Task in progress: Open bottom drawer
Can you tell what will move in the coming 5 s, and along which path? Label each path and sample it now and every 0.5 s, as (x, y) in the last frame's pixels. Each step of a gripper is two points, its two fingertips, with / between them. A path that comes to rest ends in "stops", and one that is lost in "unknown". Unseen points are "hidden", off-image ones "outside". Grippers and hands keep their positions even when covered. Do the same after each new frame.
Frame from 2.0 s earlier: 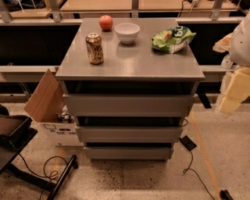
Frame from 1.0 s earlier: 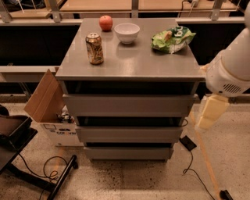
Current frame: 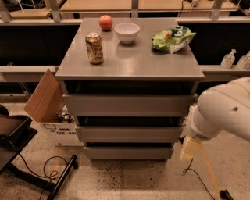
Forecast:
robot gripper with yellow fingers: (184, 159)/(190, 109) (182, 166)/(188, 117) (175, 173)/(181, 127) (166, 181)/(170, 138) (157, 189)/(160, 149) (153, 189)/(156, 148) (146, 186)/(146, 146) (142, 184)/(137, 146) (143, 182)/(139, 145) (144, 180)/(146, 144) (143, 179)/(148, 144)

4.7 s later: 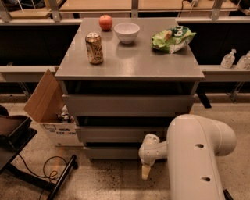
robot gripper with yellow fingers: (145, 179)/(148, 144) (143, 179)/(148, 144) (141, 178)/(147, 145) (141, 177)/(145, 146) (141, 177)/(144, 145) (141, 176)/(143, 146) (141, 175)/(143, 145) (141, 173)/(143, 145) (140, 171)/(142, 145) (140, 167)/(142, 145) (140, 163)/(142, 146)

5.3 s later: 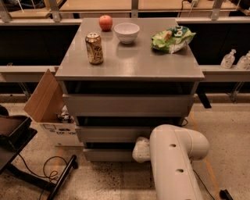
grey drawer: (129, 153) (128, 154) (128, 155) (128, 155) (128, 155) (128, 156) (128, 156) (128, 156) (128, 156) (128, 158) (128, 162)
robot gripper with yellow fingers: (140, 160)/(141, 146) (140, 160)/(142, 148) (140, 160)/(142, 150) (140, 160)/(142, 152) (140, 161)/(142, 153) (140, 163)/(142, 153) (140, 167)/(142, 154) (140, 174)/(142, 155) (140, 174)/(142, 155) (141, 174)/(142, 158) (142, 181)/(141, 168)

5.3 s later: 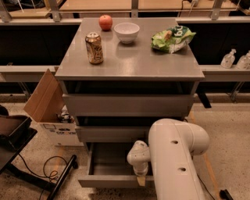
robot gripper with yellow fingers: (142, 186)/(141, 174) (142, 184)/(141, 173) (142, 183)/(141, 173) (142, 183)/(141, 173) (142, 183)/(141, 173) (142, 185)/(141, 174) (141, 189)/(141, 175) (144, 190)/(143, 175) (148, 184)/(146, 172) (154, 174)/(153, 166) (161, 162)/(160, 157)

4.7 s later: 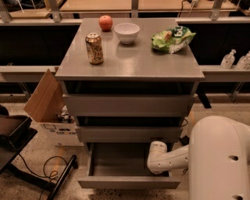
grey drawer: (129, 166) (129, 166) (129, 166) (129, 166) (129, 168) (129, 171) (129, 172) (129, 173) (129, 173) (129, 176) (129, 177)
robot gripper with yellow fingers: (156, 170)/(155, 164) (160, 163)/(160, 158) (159, 164)/(159, 160) (159, 173)/(159, 169) (161, 181)/(161, 177) (162, 186)/(162, 182) (163, 189)/(163, 186) (163, 190)/(163, 186) (164, 191)/(164, 187) (162, 198)/(163, 193) (163, 198)/(164, 193)

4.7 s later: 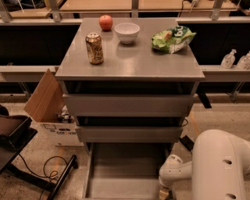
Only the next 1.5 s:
robot gripper with yellow fingers: (162, 198)/(163, 195) (164, 197)/(165, 192) (169, 188)/(169, 184) (174, 176)/(174, 171)

